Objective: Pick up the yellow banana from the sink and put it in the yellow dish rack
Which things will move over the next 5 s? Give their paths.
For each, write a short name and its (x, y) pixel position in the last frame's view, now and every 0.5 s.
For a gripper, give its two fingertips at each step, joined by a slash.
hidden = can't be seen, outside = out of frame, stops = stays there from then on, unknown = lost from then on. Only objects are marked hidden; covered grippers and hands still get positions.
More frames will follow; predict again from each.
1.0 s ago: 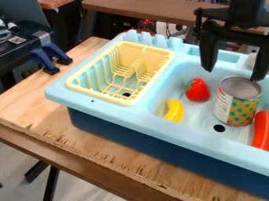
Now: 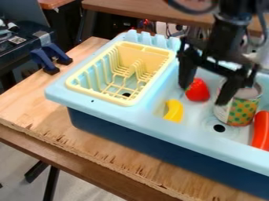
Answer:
yellow banana: (173, 113) (173, 113) (173, 113) (174, 114) (177, 120) (185, 78) (158, 77) (131, 76) (115, 79) (115, 84) (116, 87)
black robot gripper: (184, 89)/(219, 105) (175, 102)/(207, 119) (164, 112)/(195, 128) (161, 120)/(191, 132) (168, 127)/(189, 134) (174, 82)/(196, 90) (147, 81)/(169, 88) (121, 81)/(142, 86) (105, 84)/(126, 88) (104, 85)/(128, 91) (103, 83)/(132, 89)

